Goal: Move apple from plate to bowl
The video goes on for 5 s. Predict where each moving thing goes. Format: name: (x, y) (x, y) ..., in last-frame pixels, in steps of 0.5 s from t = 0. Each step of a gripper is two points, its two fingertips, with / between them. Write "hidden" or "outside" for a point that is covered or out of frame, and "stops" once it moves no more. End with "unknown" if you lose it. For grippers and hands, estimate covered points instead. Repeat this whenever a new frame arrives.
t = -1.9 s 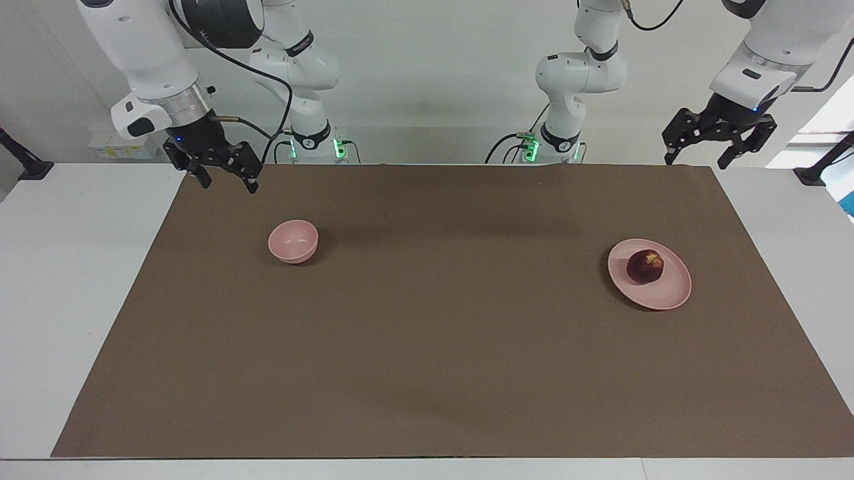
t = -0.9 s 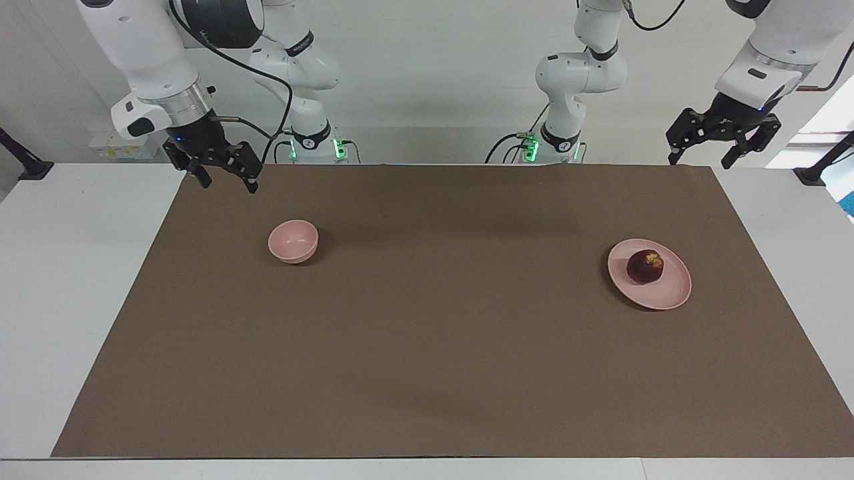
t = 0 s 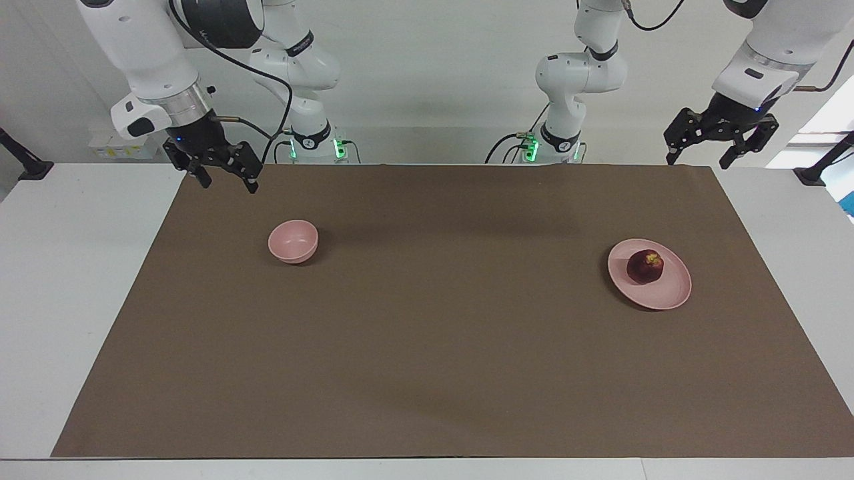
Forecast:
robot's left gripper: (673, 161)/(722, 164) (673, 161)/(722, 164) (673, 161)/(722, 164) (673, 161)/(722, 164) (672, 161)/(722, 164) (672, 161)/(722, 164) (672, 161)/(722, 164) (669, 178)/(719, 181) (653, 229)/(697, 231) (645, 251)/(684, 252) (636, 270)/(667, 270)

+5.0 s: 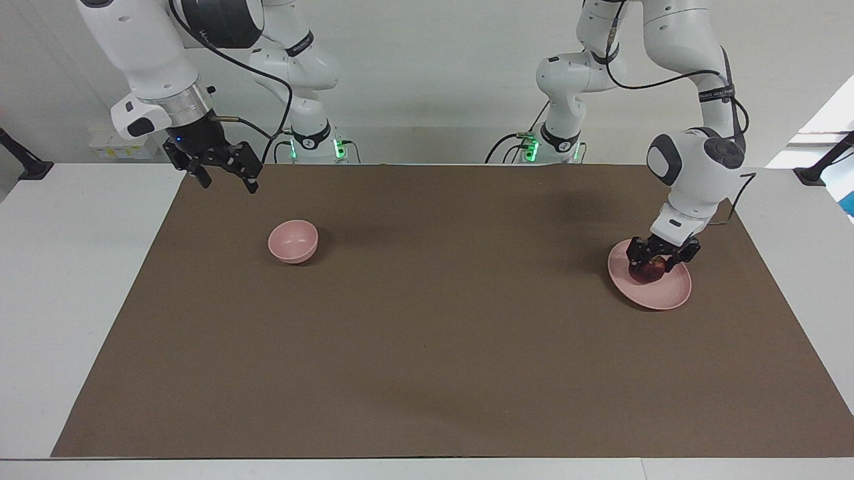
dark red apple: (646, 267) (648, 267) (651, 272) (589, 271) (531, 264) (490, 251) (471, 245) (463, 239) (462, 236) (461, 236) (449, 243)
robot's left gripper: (636, 270)/(666, 270) (639, 272)/(663, 272) (644, 277)/(668, 277) (588, 274)/(610, 277) (518, 263)/(538, 266) (482, 251)/(503, 256) (464, 244)/(485, 250) (450, 238)/(471, 244) (450, 239)/(471, 244) (448, 238)/(474, 245) (453, 229)/(485, 237)
robot's right gripper: (210, 184)/(253, 189) (210, 184)/(253, 189) (217, 185)/(260, 189) (255, 201)/(296, 205) (327, 233)/(358, 243) (397, 238)/(415, 257) (437, 234)/(449, 259) (452, 233)/(463, 260) (462, 232)/(473, 252) stops

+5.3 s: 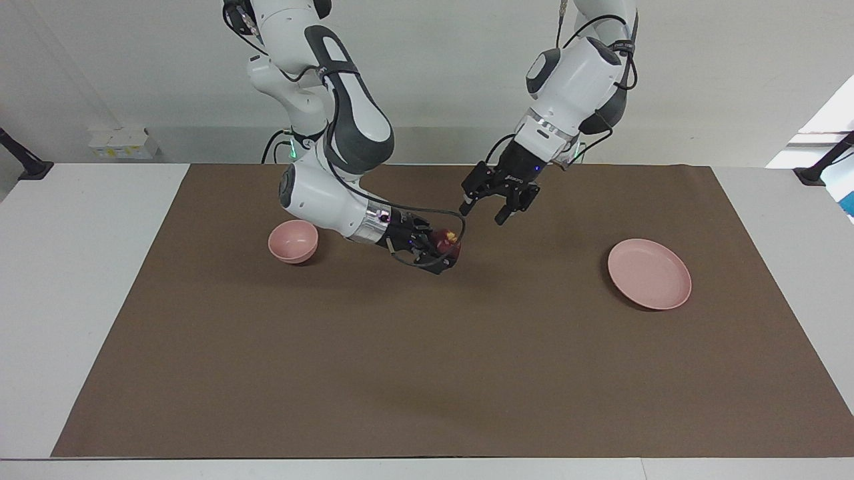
dark red apple: (443, 247) (427, 248) (387, 255) (347, 256) (309, 247) (291, 239) stops
robot's left gripper: (464, 214)/(496, 223) (513, 225)/(551, 230) (570, 229)/(616, 232) (601, 204)/(650, 207) (626, 191)/(675, 192) (647, 179)/(696, 179) (647, 174)/(695, 173) (653, 166)/(702, 167) stops
robot's right gripper: (446, 244)/(455, 263) (428, 249)/(439, 266) (383, 254)/(404, 263) (335, 262)/(362, 265) (301, 248)/(327, 249) (279, 243)/(304, 244) (274, 243)/(310, 244) (260, 233)/(300, 235) (223, 208)/(267, 211) (204, 171)/(250, 176) (200, 164)/(247, 168)

